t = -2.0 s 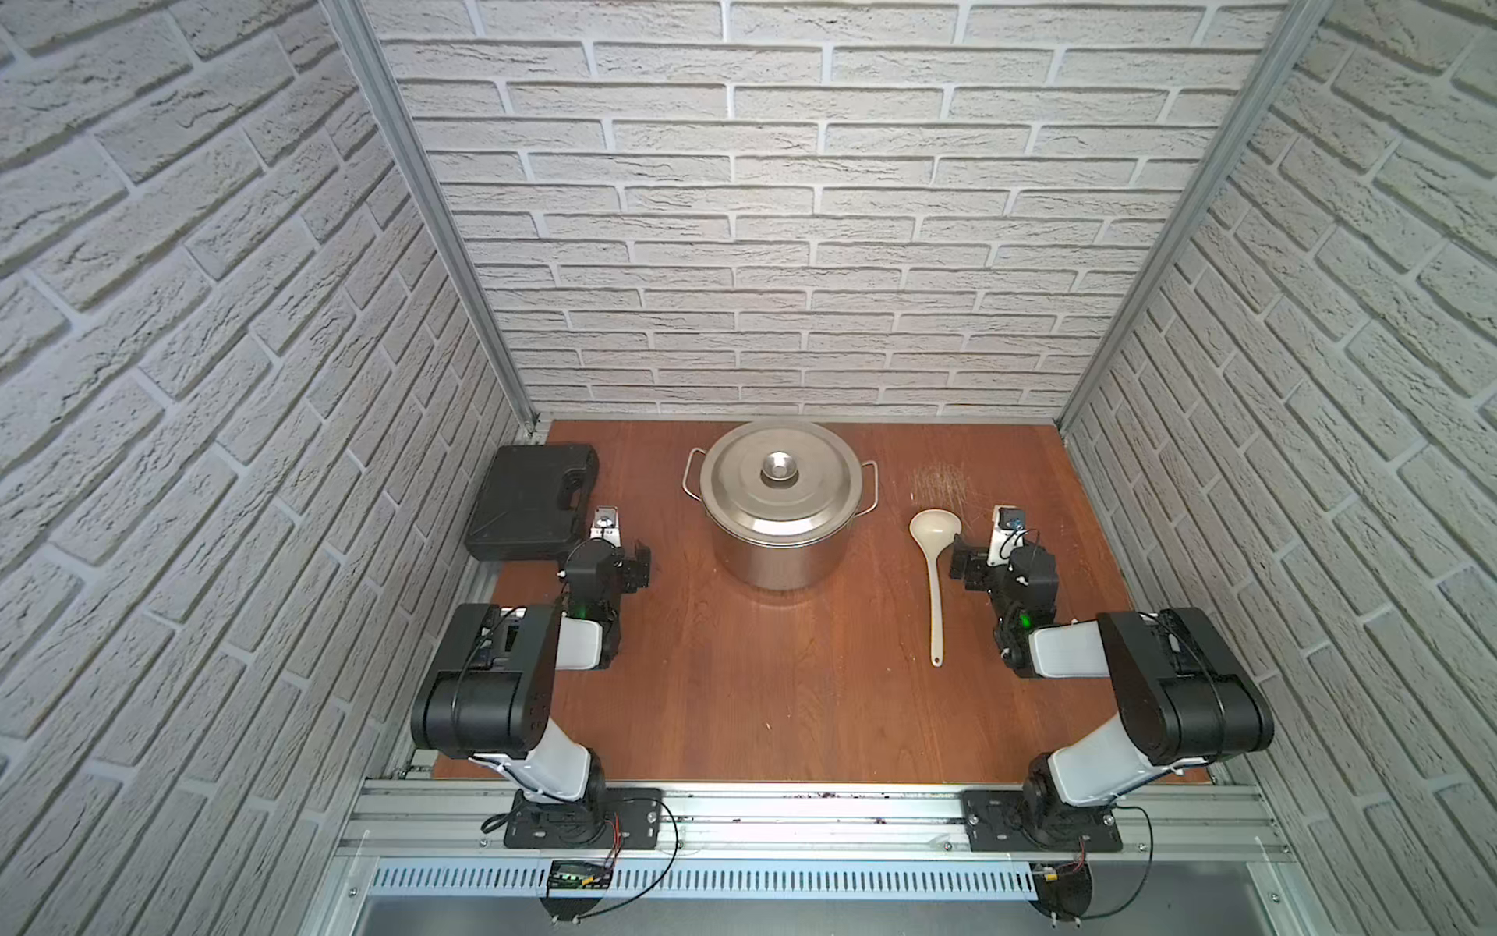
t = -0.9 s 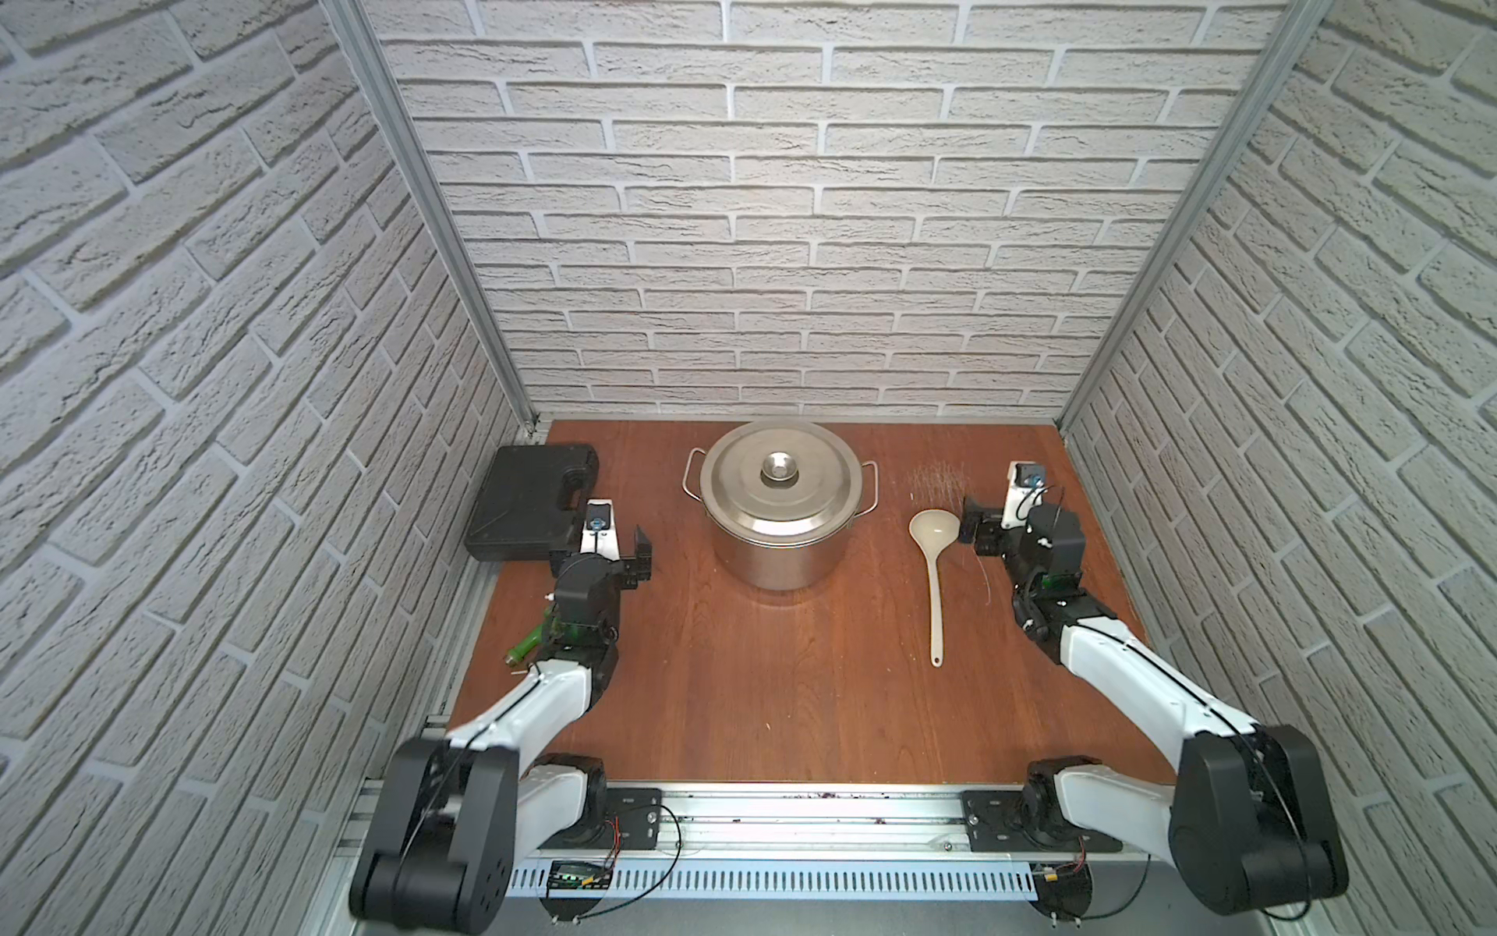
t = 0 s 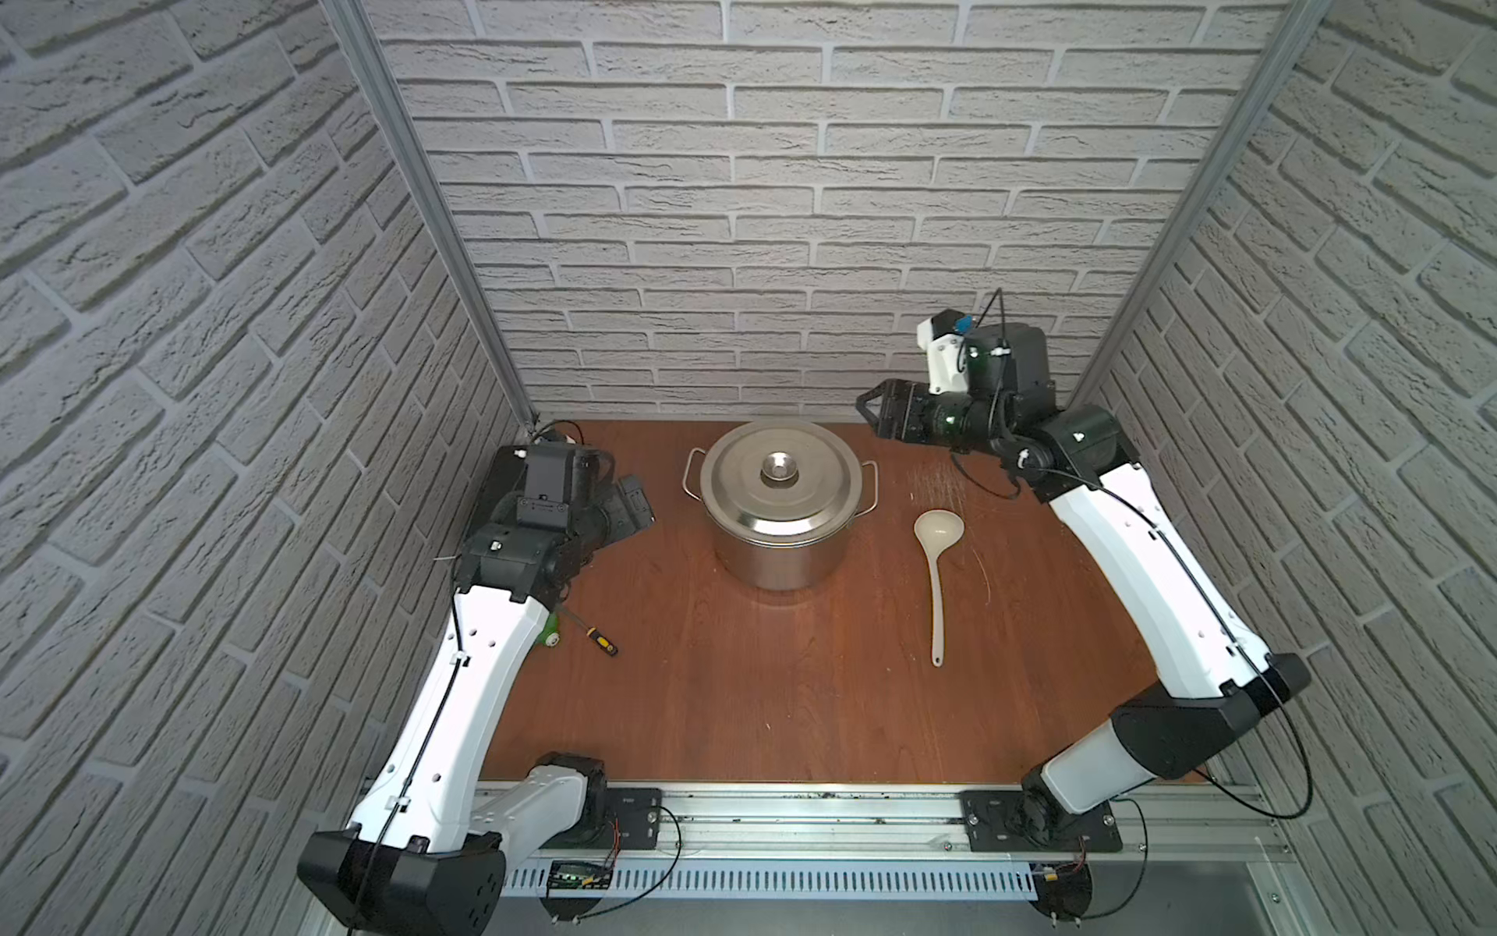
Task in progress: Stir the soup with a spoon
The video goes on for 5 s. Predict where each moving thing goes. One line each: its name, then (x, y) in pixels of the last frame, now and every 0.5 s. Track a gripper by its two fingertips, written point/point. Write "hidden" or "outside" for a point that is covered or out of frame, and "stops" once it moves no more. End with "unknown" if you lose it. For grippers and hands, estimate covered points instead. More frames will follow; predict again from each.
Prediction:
steel pot lid: (779, 480) (779, 480) (779, 480) (779, 480) (779, 480) (778, 478) (805, 459) (877, 418) (985, 459) (1029, 488) (1016, 490)
robot's left gripper: (578, 521)/(642, 499) (592, 551)/(657, 528) (583, 549)/(649, 524) (586, 544)/(651, 519) (591, 540)/(656, 516) (592, 541)/(656, 517) (592, 548)/(656, 524) (594, 546)/(657, 522) (628, 525)/(690, 507) (674, 519)/(735, 511) (677, 518)/(737, 509)
robot's right gripper: (858, 404)/(901, 409) (769, 496)/(818, 479) (764, 488)/(810, 470) (757, 482)/(798, 467) (762, 473)/(794, 462) (761, 471)/(792, 460) (758, 456)/(790, 445) (818, 413)/(854, 407) (1019, 444)/(1056, 456) (1015, 464)/(1047, 477) (1002, 470)/(1032, 481)

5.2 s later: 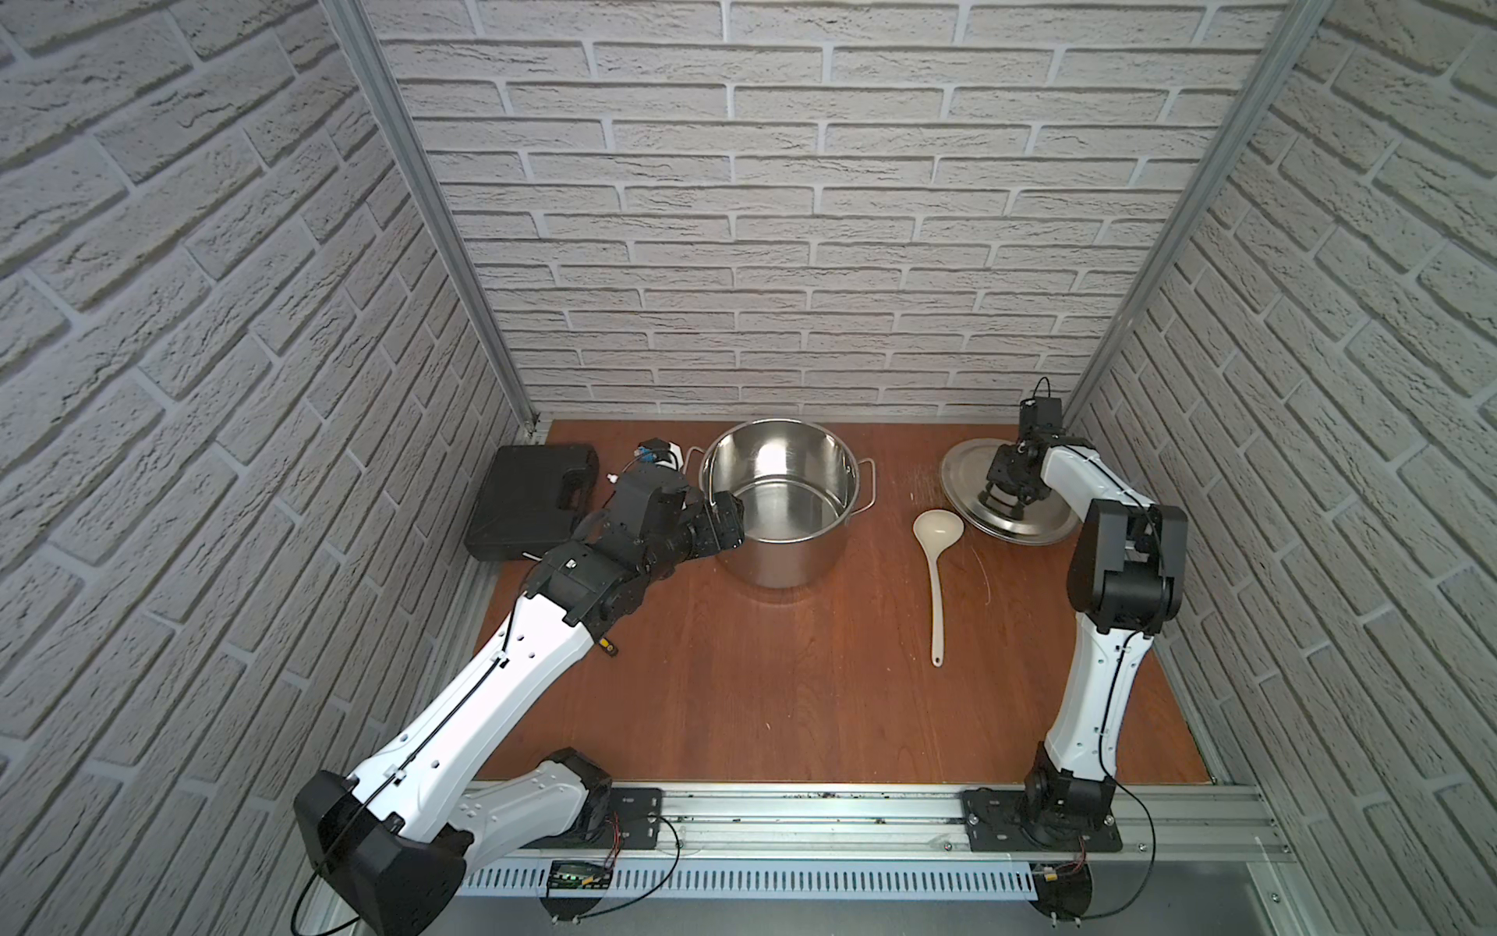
cream ladle spoon: (936, 576) (936, 576) (936, 576) (936, 576) (936, 576) (937, 573) (940, 570) (942, 567) (944, 536) (926, 490) (917, 481)
robot's left gripper: (682, 518)/(742, 509) (688, 514)/(748, 504) (687, 508)/(747, 500) (703, 523)/(765, 525) (707, 557)/(768, 563) (701, 558)/(763, 559) (695, 556)/(758, 556) (693, 557)/(757, 557) (741, 549)/(804, 574) (825, 544)/(868, 602) (853, 538)/(893, 591)
robot's right gripper: (1000, 472)/(1029, 483) (990, 485)/(1019, 496) (992, 477)/(1031, 496) (971, 517)/(1000, 529) (940, 604)/(963, 613) (922, 598)/(939, 604) (925, 594)/(942, 599) (932, 595)/(935, 596) (935, 574)/(940, 576) (906, 513)/(911, 514) (891, 521)/(896, 523)

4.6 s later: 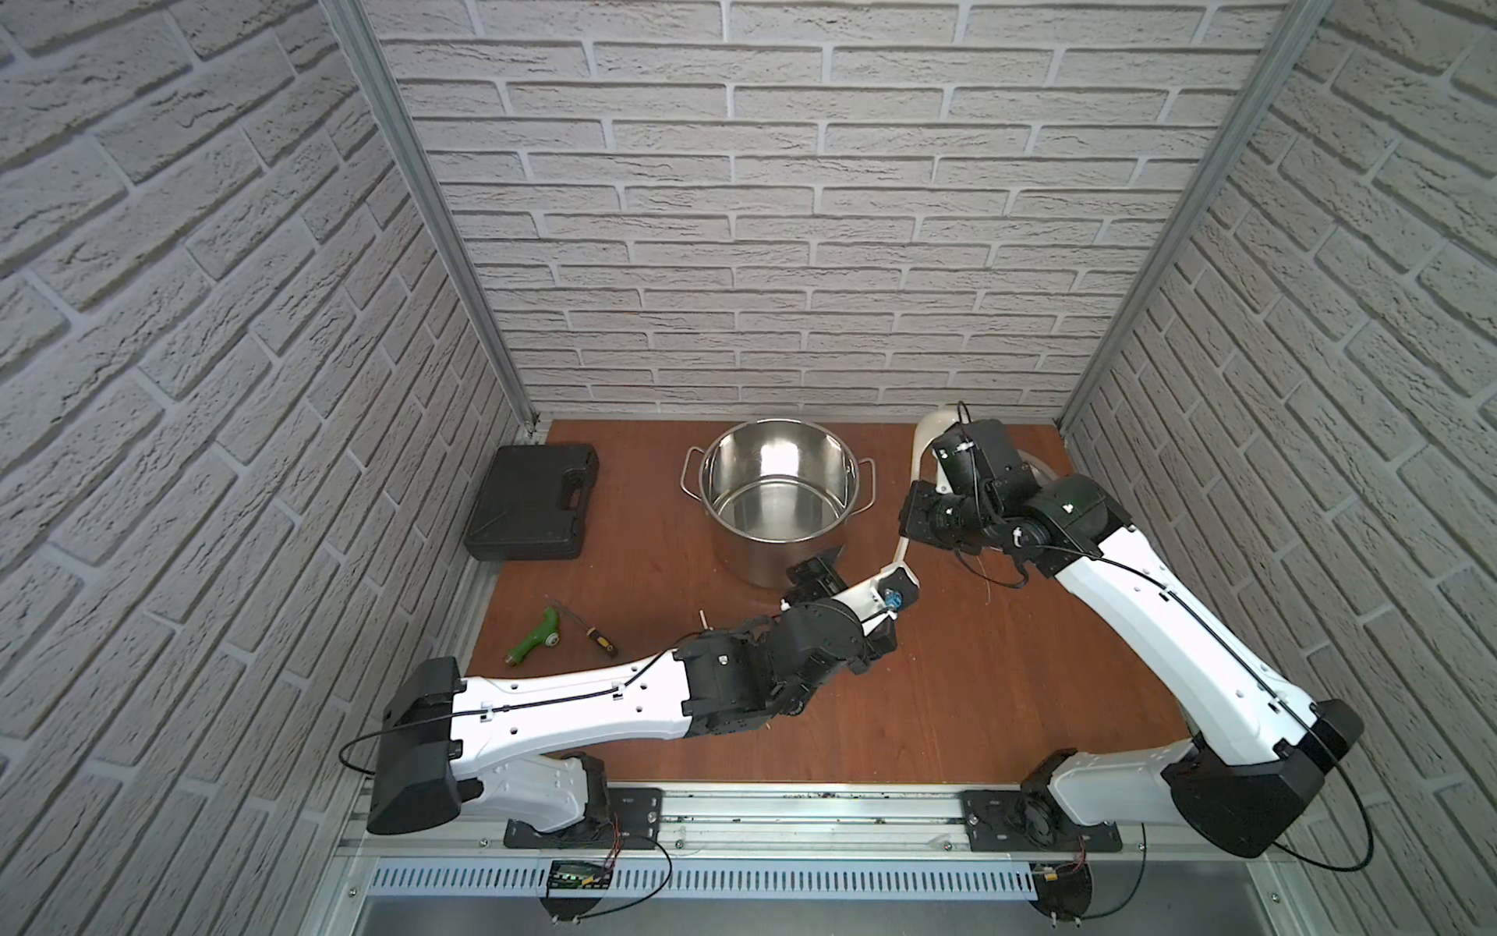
cream ladle spoon: (922, 480) (916, 482) (914, 482) (912, 482) (904, 482) (843, 471) (773, 465) (719, 467) (748, 461) (771, 462) (787, 466)
robot's left gripper: (843, 544)/(883, 602) (853, 536)/(892, 585) (860, 549)/(879, 570) (842, 541)/(871, 571) (852, 557)/(856, 560) (796, 542)/(800, 545) (719, 513)/(724, 516) (721, 526)/(725, 528) (745, 513)/(749, 516) (751, 499)/(756, 502) (755, 504)/(758, 506)
robot's right gripper: (901, 517)/(906, 519) (890, 521)/(895, 523) (886, 516)/(891, 518) (883, 521)/(888, 523) (877, 515)/(882, 517) (865, 485)/(907, 504) (881, 432)/(953, 436) (891, 449)/(965, 437) (910, 466)/(984, 456) (920, 474)/(995, 462) (923, 495)/(996, 482)

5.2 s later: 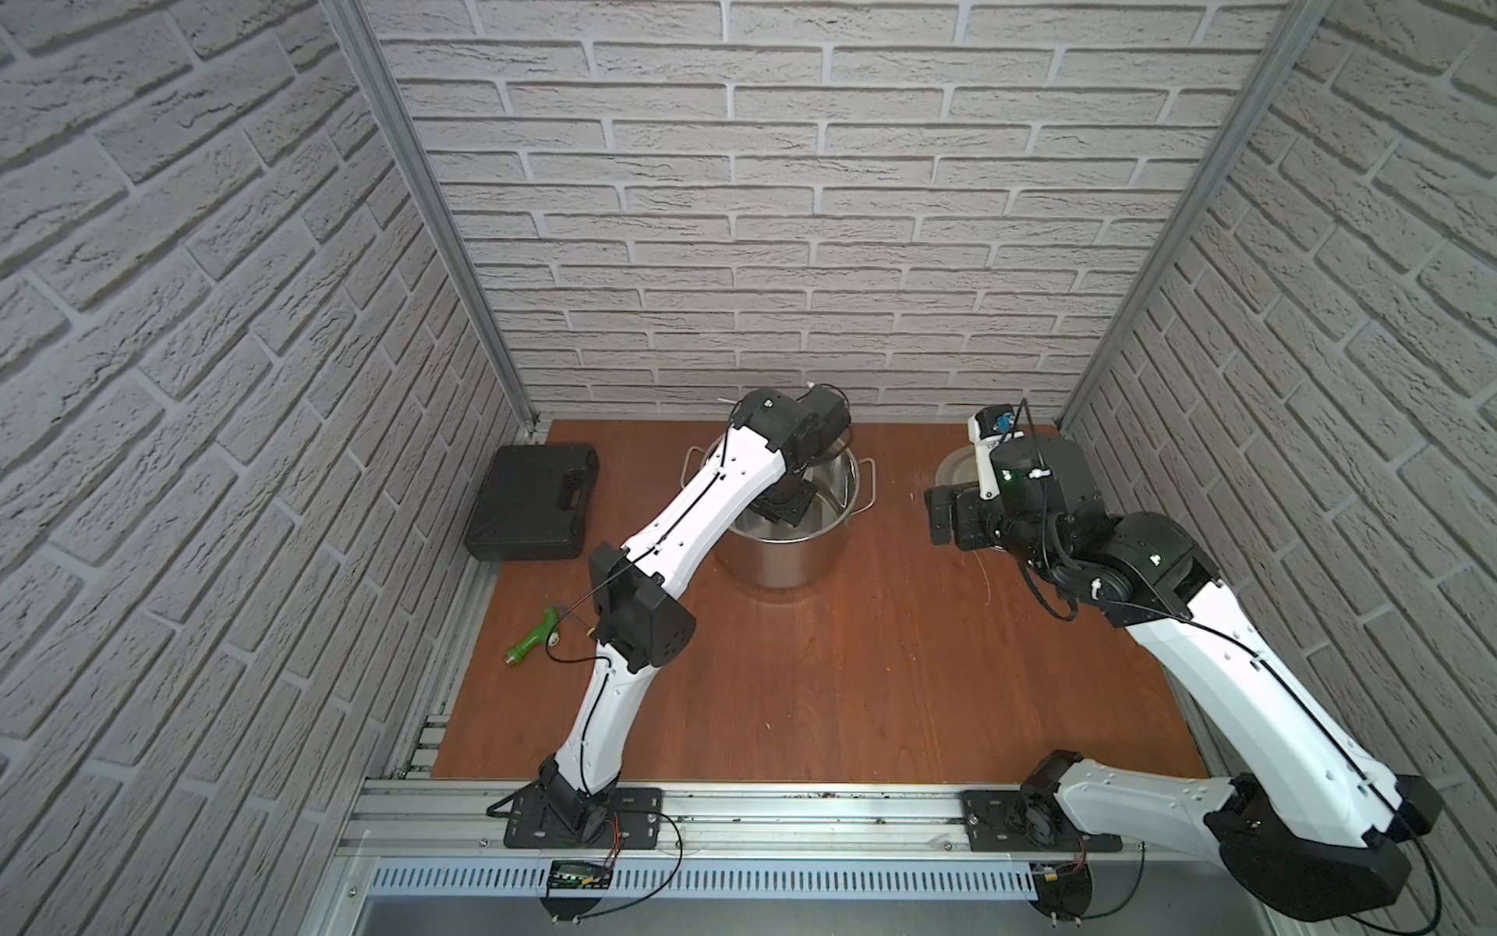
cream ladle spoon: (793, 468) (795, 494) (751, 473) (764, 458) (788, 475) (769, 483) (747, 459) (773, 463) (782, 477) (748, 460) (771, 462)
robot's left gripper: (767, 513)/(771, 516) (774, 543)/(778, 546) (736, 519)/(741, 521) (733, 502)/(737, 505) (781, 520)/(784, 522) (753, 544)/(757, 547) (725, 508)/(730, 510) (768, 513)/(772, 515) (759, 547)/(763, 549) (720, 522)/(724, 524) (753, 511)/(757, 513)
robot's right gripper: (927, 495)/(1001, 483) (924, 490)/(998, 479) (914, 489)/(985, 480) (914, 490)/(986, 479) (916, 496)/(987, 486) (908, 494)/(978, 485) (903, 493)/(973, 485) (914, 494)/(985, 484) (911, 497)/(981, 487) (899, 503)/(966, 492) (857, 516)/(916, 499)

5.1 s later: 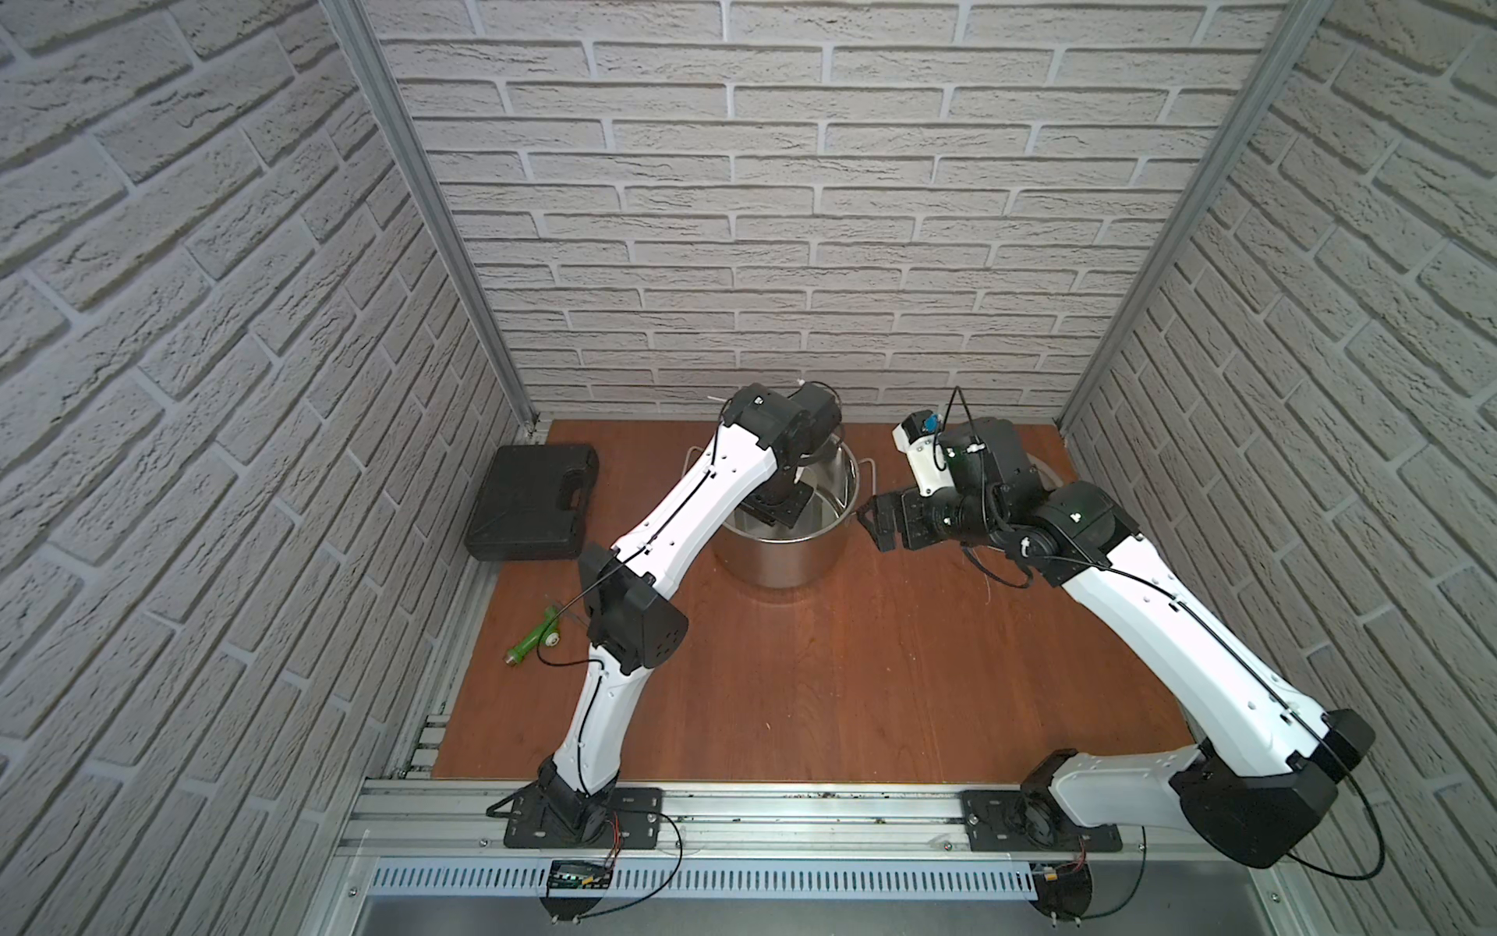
cream ladle spoon: (781, 463) (773, 477) (739, 456) (759, 471) (765, 479) (759, 459) (788, 475) (758, 475) (761, 463) (780, 472) (751, 470)
robot's left gripper: (766, 519)/(769, 521) (749, 547)/(753, 549) (724, 512)/(728, 514) (776, 520)/(780, 523) (750, 537)/(754, 540) (741, 506)/(745, 508) (779, 529)/(783, 531) (727, 526)/(731, 528) (741, 503)/(745, 505) (772, 536)/(776, 539) (722, 519)/(726, 521)

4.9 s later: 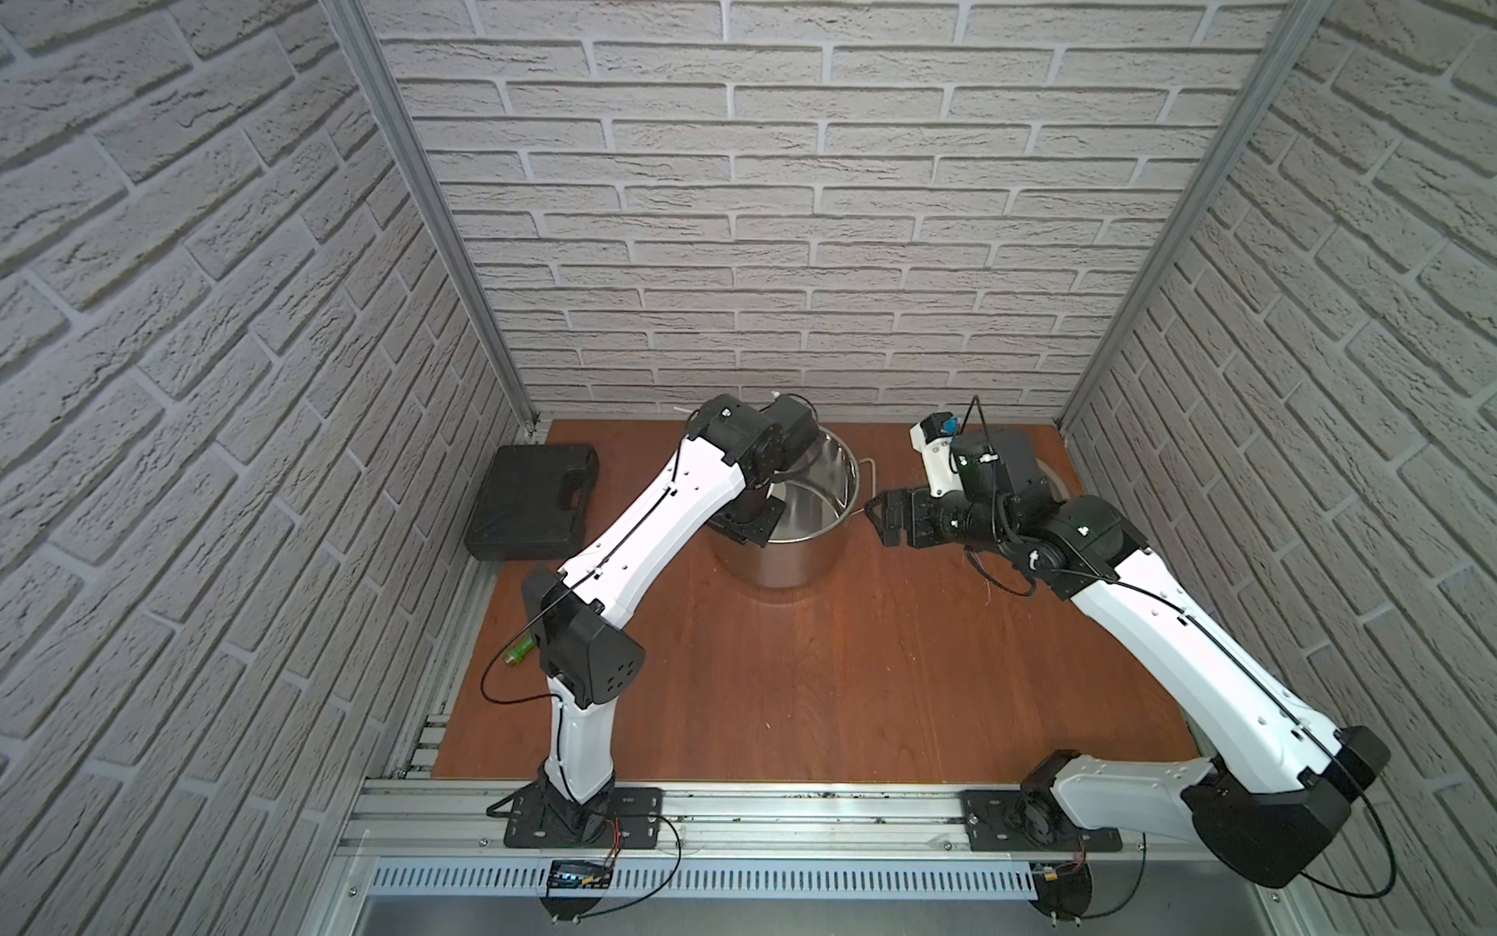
cream ladle spoon: (751, 480) (758, 452) (774, 464) (737, 460) (753, 460) (758, 486) (757, 469) (785, 468) (783, 468) (746, 449) (779, 484)
robot's left gripper: (732, 535)/(736, 537) (740, 499)/(744, 501) (771, 536)/(775, 538) (715, 522)/(719, 524) (760, 509)/(764, 511) (760, 553)/(764, 556) (719, 521)/(723, 523) (775, 511)/(779, 513) (747, 534)/(751, 536) (728, 501)/(732, 503) (772, 535)/(776, 537)

